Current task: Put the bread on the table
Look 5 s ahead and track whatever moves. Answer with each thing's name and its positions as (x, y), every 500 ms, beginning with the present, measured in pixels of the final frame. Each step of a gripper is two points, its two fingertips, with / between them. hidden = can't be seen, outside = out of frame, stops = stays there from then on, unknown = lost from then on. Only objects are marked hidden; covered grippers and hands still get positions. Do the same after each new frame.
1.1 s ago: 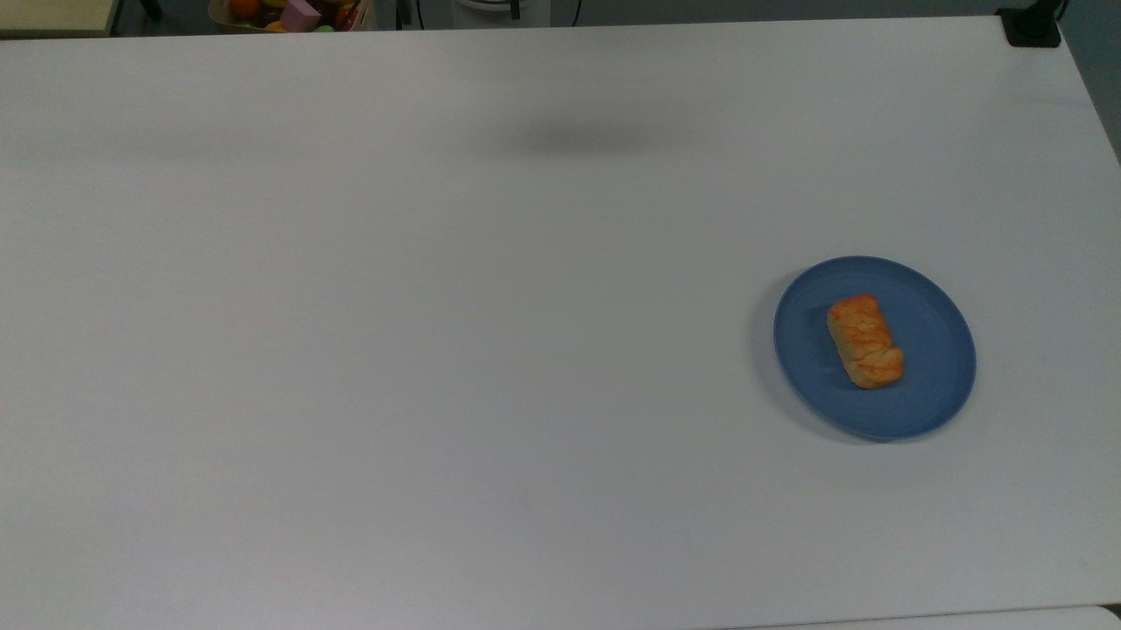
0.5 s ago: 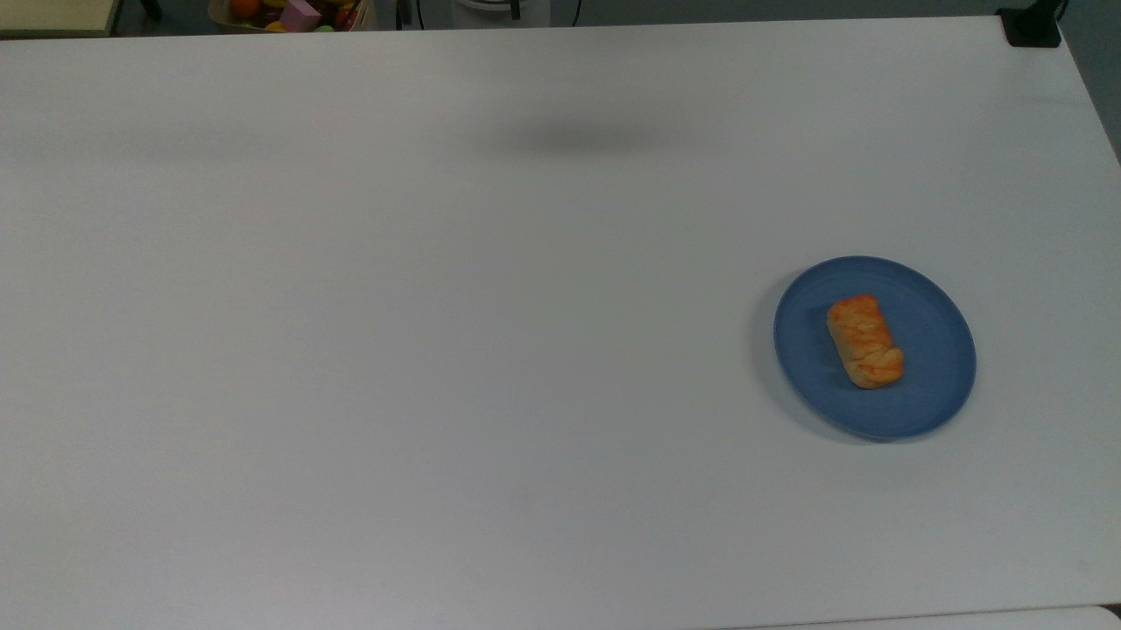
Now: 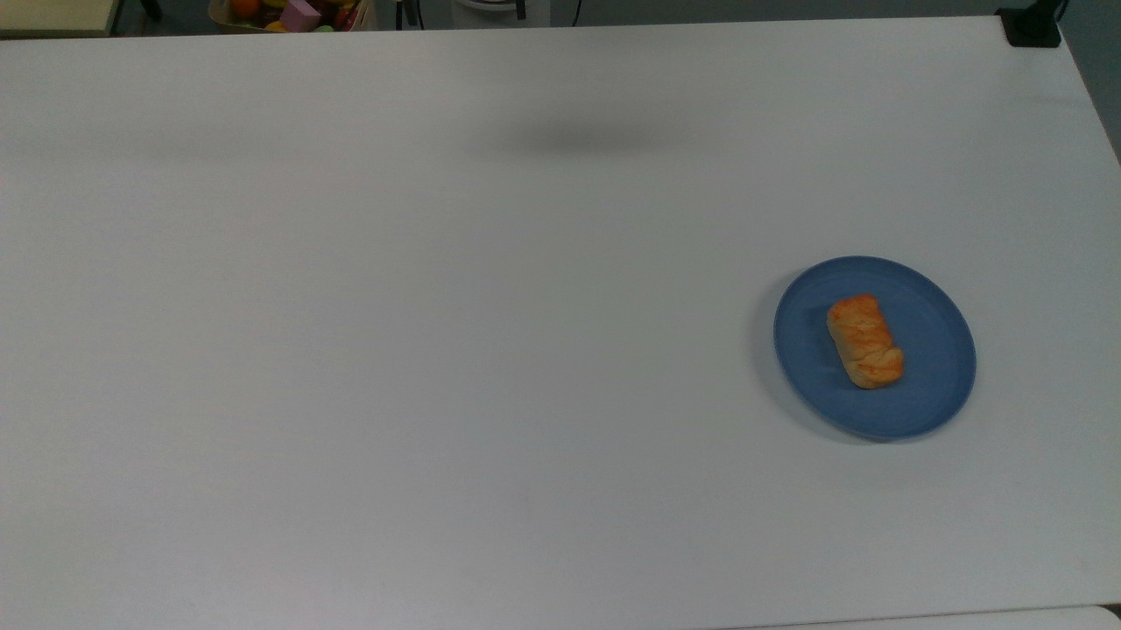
golden bread loaf: (865, 341) (865, 341) (865, 341) (865, 341) (865, 341) (865, 341) (866, 342) (867, 343) (864, 334) (806, 264) (666, 174)
gripper: (417, 20)/(516, 15) (483, 53)/(576, 42) (601, 120)/(693, 107) (712, 219)/(802, 205) (809, 294)/(894, 284) (833, 339)/(911, 329) (831, 347)/(908, 337) (846, 350)/(892, 344) (853, 343)/(886, 340) (798, 275)/(837, 273) (647, 177)/(688, 173)

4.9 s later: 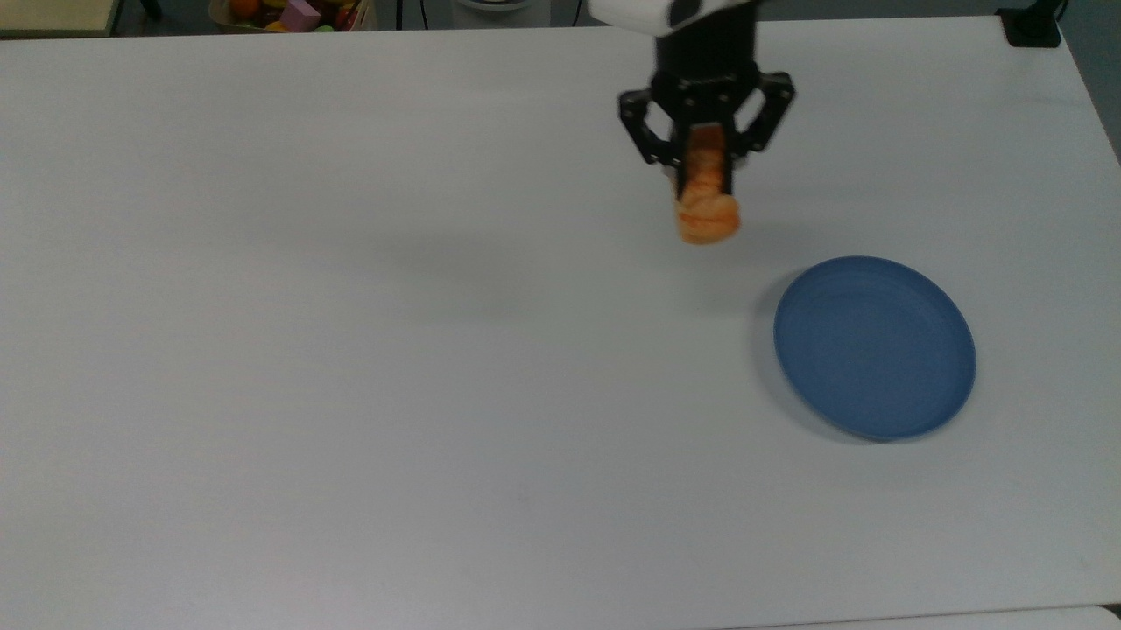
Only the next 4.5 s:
golden bread loaf: (704, 182) (544, 152) (364, 209) (237, 305) (157, 368) (138, 389) stops
gripper: (681, 194)/(721, 190) (523, 163)/(562, 157) (337, 219)/(376, 215) (219, 311)/(257, 309) (134, 380)/(171, 381) (111, 394)/(147, 396) (95, 393)/(159, 395) (47, 359)/(139, 366) (172, 176)/(261, 181) (300, 17)/(393, 26)

